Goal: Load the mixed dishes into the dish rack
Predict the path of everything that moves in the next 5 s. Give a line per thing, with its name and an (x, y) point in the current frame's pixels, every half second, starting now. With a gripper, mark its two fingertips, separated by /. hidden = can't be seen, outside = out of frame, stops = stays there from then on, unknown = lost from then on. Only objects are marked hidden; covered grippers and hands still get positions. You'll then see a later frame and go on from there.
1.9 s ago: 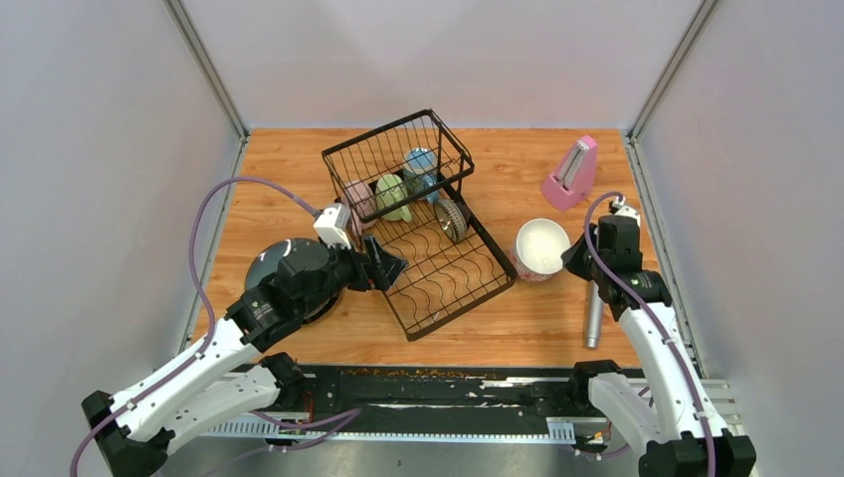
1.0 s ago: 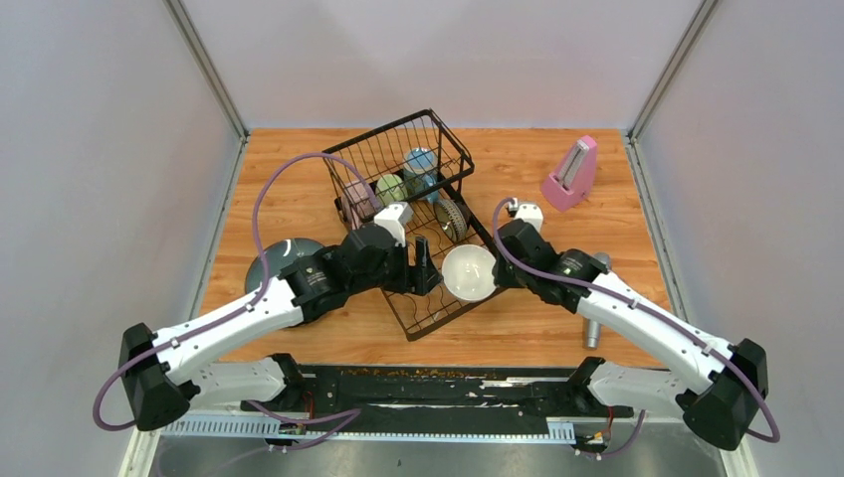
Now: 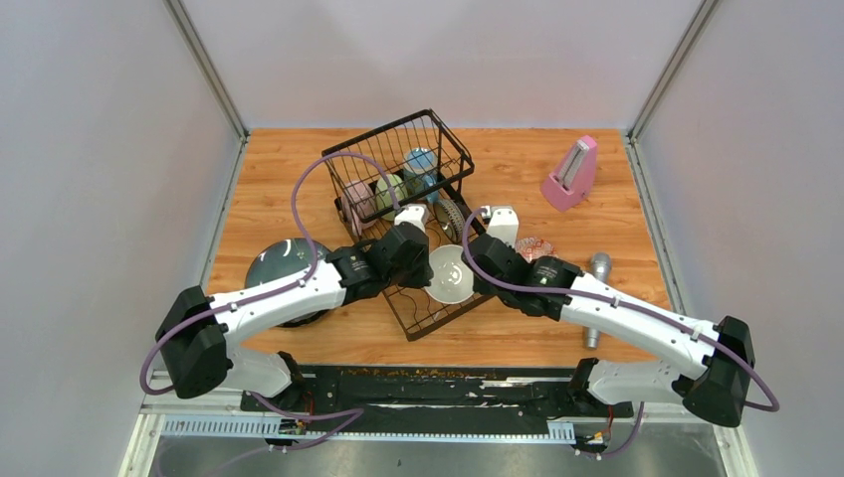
white bowl: (451, 274) (441, 291) (430, 285) (421, 282) (421, 280) (422, 278) (427, 271) (433, 262) (440, 252) (436, 242) (428, 234)
left gripper: (430, 268)/(433, 277) (423, 281)/(427, 288) (416, 274)/(420, 280) (410, 271)/(413, 275) (410, 269)/(412, 274) (404, 262)/(416, 274) (393, 255)/(414, 274) (382, 252)/(407, 274) (371, 248)/(399, 274) (364, 246)/(394, 273) (363, 246)/(393, 272)
right gripper: (470, 273)/(473, 281) (470, 237)/(445, 274) (470, 232)/(434, 278) (464, 234)/(425, 285) (465, 233)/(425, 284) (461, 239)/(425, 281) (454, 241)/(426, 275) (449, 235)/(429, 268) (443, 229)/(431, 260) (434, 220)/(427, 251) (428, 217)/(420, 246)

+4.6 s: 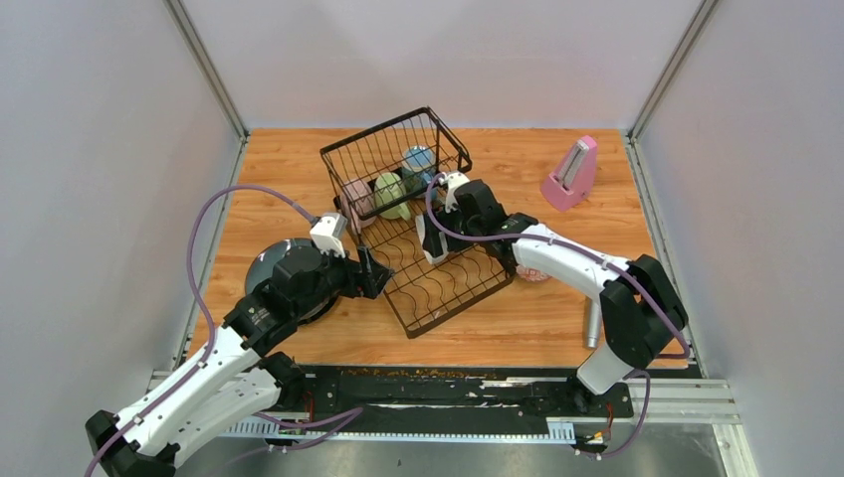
white bowl: (433, 238) (426, 233) (420, 231) stops
left gripper: (363, 246)/(393, 273) (363, 245)/(393, 272) (363, 245)/(393, 271) (363, 245)/(393, 271) (362, 244)/(393, 271) (359, 243)/(393, 269) (349, 242)/(388, 266) (343, 244)/(385, 266) stops
right gripper: (430, 216)/(425, 248) (427, 217)/(418, 245) (424, 226)/(415, 252) (424, 234)/(418, 262) (430, 236)/(420, 262) (449, 238)/(433, 257) (491, 238)/(474, 254) (541, 232)/(516, 257) (561, 238)/(531, 265) (554, 251)/(533, 270) (550, 261)/(541, 270)

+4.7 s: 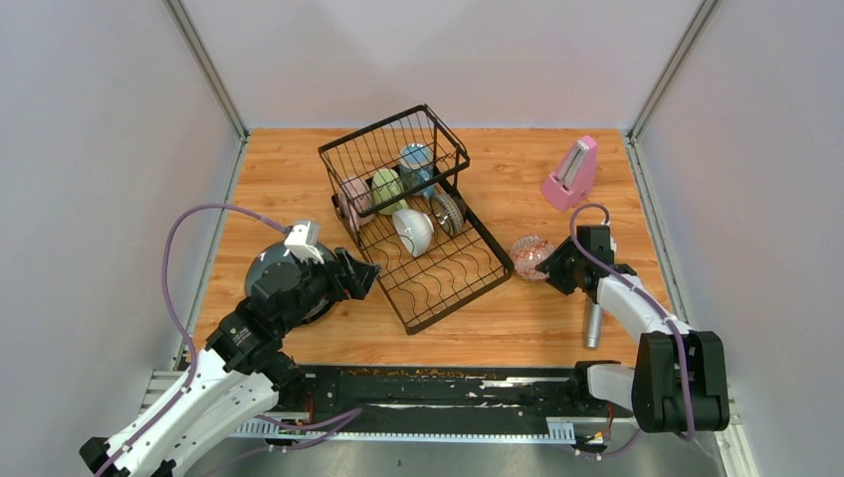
red and blue patterned bowl: (534, 258) (535, 254) (542, 247) (533, 243) (499, 256) (464, 268) (448, 274) (436, 282) (420, 278) stops
left gripper: (339, 248)/(380, 268) (347, 246)/(385, 270) (356, 244)/(388, 270) (364, 242)/(399, 271) (381, 240)/(417, 270) (411, 239)/(438, 276) (417, 254)/(433, 279) (417, 274)/(419, 282) (406, 272)/(409, 277) (414, 273)/(417, 277) (410, 270)/(416, 276)
right gripper: (550, 257)/(535, 270) (550, 265)/(546, 270) (555, 259)/(551, 263) (545, 252)/(541, 256) (512, 263)/(508, 267) (480, 269)/(477, 274) (467, 257)/(459, 274) (459, 242)/(443, 273) (465, 234)/(429, 276) (460, 244)/(422, 291) (464, 243)/(425, 286)

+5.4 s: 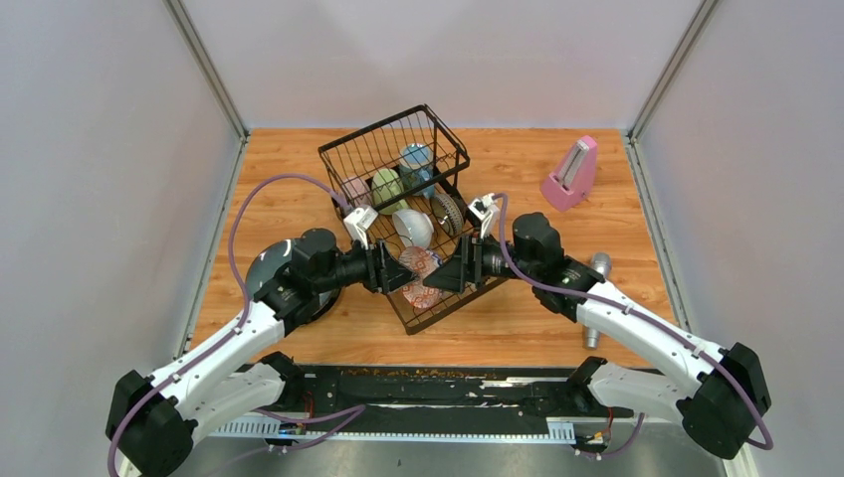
red and blue patterned bowl: (422, 278) (443, 265) (461, 260) (458, 263) (454, 265) (454, 266) (454, 266) (454, 266) (454, 266) (457, 271) (464, 279)
blue mug: (417, 169) (417, 169) (417, 169) (417, 169) (417, 169) (417, 169) (417, 169) (417, 169) (417, 169) (421, 173) (436, 177)
dark patterned bowl: (447, 213) (447, 213) (447, 213) (447, 213) (447, 213) (447, 213) (447, 213) (447, 213) (447, 213) (451, 219) (462, 225)
left gripper: (397, 257)/(417, 275) (376, 245)/(410, 275) (364, 244)/(401, 274) (360, 245)/(394, 272) (350, 245)/(385, 271) (336, 246)/(367, 271) (328, 249)/(351, 285) (325, 244)/(351, 278) (363, 239)/(390, 273) (375, 245)/(401, 279) (393, 246)/(411, 282)
right gripper: (455, 250)/(422, 282) (454, 250)/(436, 272) (463, 246)/(453, 273) (460, 249)/(451, 278) (459, 248)/(451, 278) (459, 244)/(452, 274) (485, 233)/(454, 263) (498, 204)/(472, 237) (497, 198)/(480, 238) (520, 234)/(499, 273) (528, 261)/(499, 294)

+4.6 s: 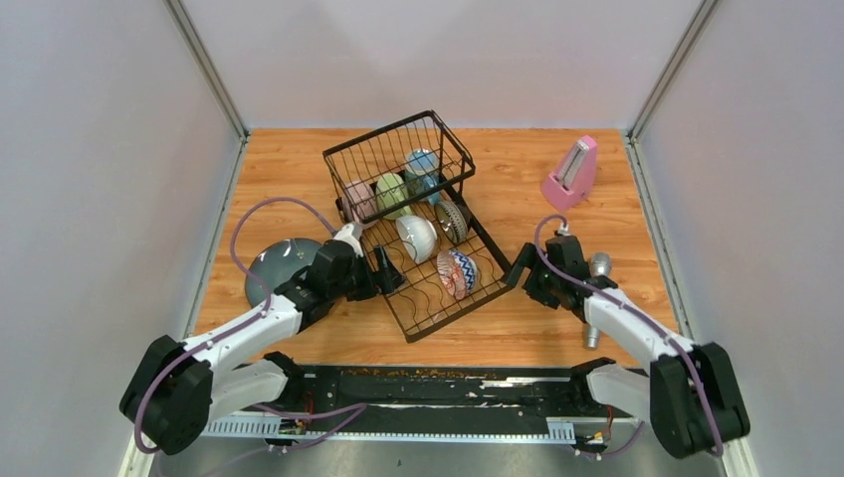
white bowl: (417, 238) (429, 242) stops
black wire dish rack: (419, 227) (432, 229) stops
pink mug: (360, 204) (376, 203) (385, 200) stops
green mug: (392, 195) (408, 196) (417, 195) stops
blue mug: (422, 174) (441, 178) (450, 178) stops
dark patterned bowl: (452, 220) (466, 227) stops
left gripper: (378, 246)/(404, 281) (398, 246)/(413, 282) (405, 244)/(419, 280) (358, 248)/(386, 277) (299, 236)/(330, 268) (243, 227)/(283, 256) (227, 231)/(269, 256) (229, 237)/(271, 262) (232, 238)/(274, 261) (229, 239)/(271, 264) (228, 247)/(269, 271)
right gripper: (526, 244)/(504, 283) (528, 266)/(497, 298) (518, 270)/(491, 304) (530, 245)/(502, 278) (439, 258)/(414, 294) (348, 272)/(344, 313) (315, 258)/(326, 301) (312, 246)/(326, 289) (313, 240)/(325, 282) (318, 234)/(327, 272) (323, 233)/(332, 269)

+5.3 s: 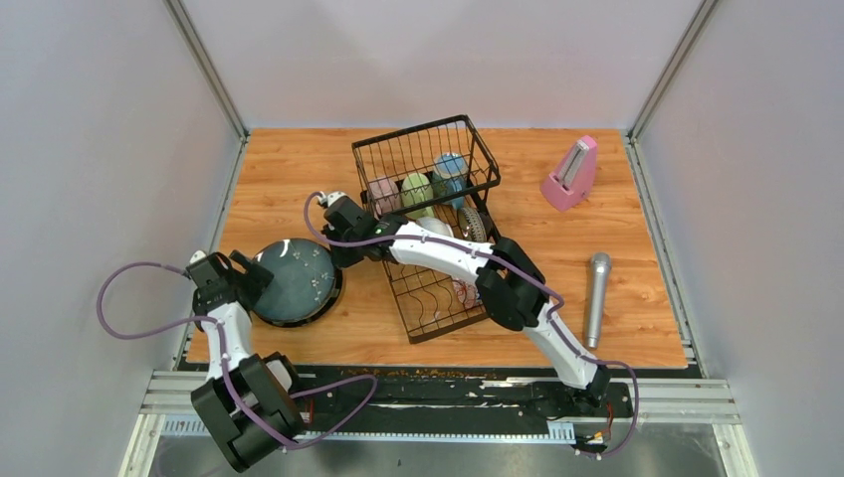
left gripper: (233, 252)/(273, 275) (237, 254)/(276, 279) (234, 258)/(272, 283) (233, 259)/(271, 283) (233, 261)/(269, 282) (233, 264)/(270, 284) (234, 266)/(271, 285) stops

